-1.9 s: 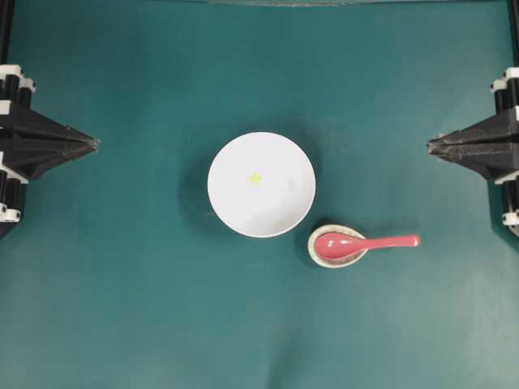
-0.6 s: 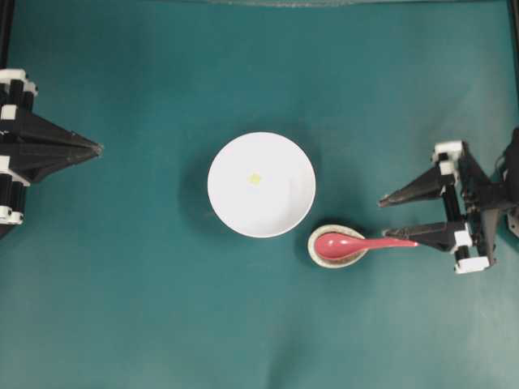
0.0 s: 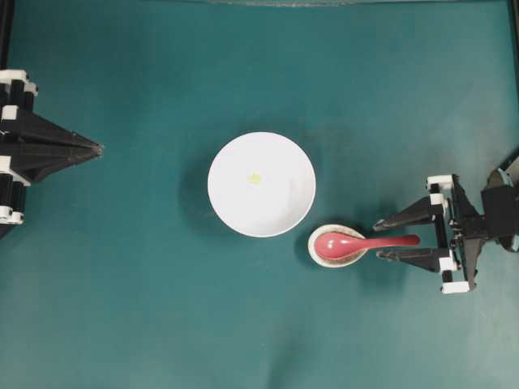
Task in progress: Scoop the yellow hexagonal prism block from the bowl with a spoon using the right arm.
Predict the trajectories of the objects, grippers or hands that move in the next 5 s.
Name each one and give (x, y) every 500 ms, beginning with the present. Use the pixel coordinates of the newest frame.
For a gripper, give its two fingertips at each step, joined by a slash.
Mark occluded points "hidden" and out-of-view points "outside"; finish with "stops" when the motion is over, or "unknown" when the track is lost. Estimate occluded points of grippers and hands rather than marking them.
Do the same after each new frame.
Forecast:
red spoon: (362, 244) (362, 244) (362, 244) (362, 244) (361, 244) (356, 238) (339, 206) (319, 173) (307, 177) (300, 180) (285, 173)
robot's right gripper: (387, 264)/(381, 216) (386, 262)/(382, 216) (380, 265)/(376, 220) (380, 265)/(377, 222) (379, 257)/(377, 229) (379, 255)/(376, 224) (363, 231)/(360, 200) (335, 181)/(338, 153) (322, 189)/(324, 161) (319, 191)/(321, 164) (301, 185)/(304, 158)

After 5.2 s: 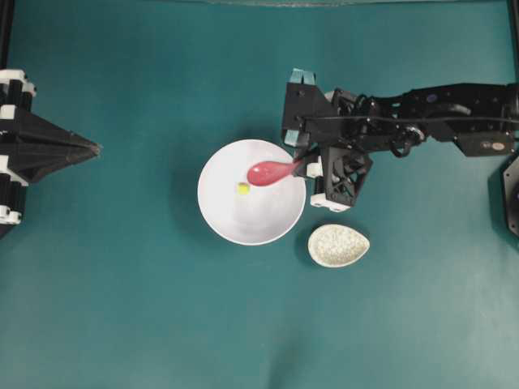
red spoon: (278, 169) (288, 178) (285, 178) (276, 179) (275, 190) (262, 187) (249, 184) (245, 181) (244, 180) (252, 168) (276, 162)
yellow hexagonal block: (243, 189) (241, 190) (241, 190) (241, 190) (240, 189) (229, 186) (219, 182) (216, 182) (218, 183) (219, 170) (243, 162)
robot's right gripper: (295, 183)/(298, 156) (301, 187)/(303, 160) (307, 182)/(309, 154) (292, 190)/(293, 162) (289, 200)/(291, 172) (276, 197)/(278, 171) (260, 190)/(263, 163) (256, 190)/(259, 163) (257, 191)/(259, 163) (267, 180)/(270, 150) (295, 179)/(297, 145)

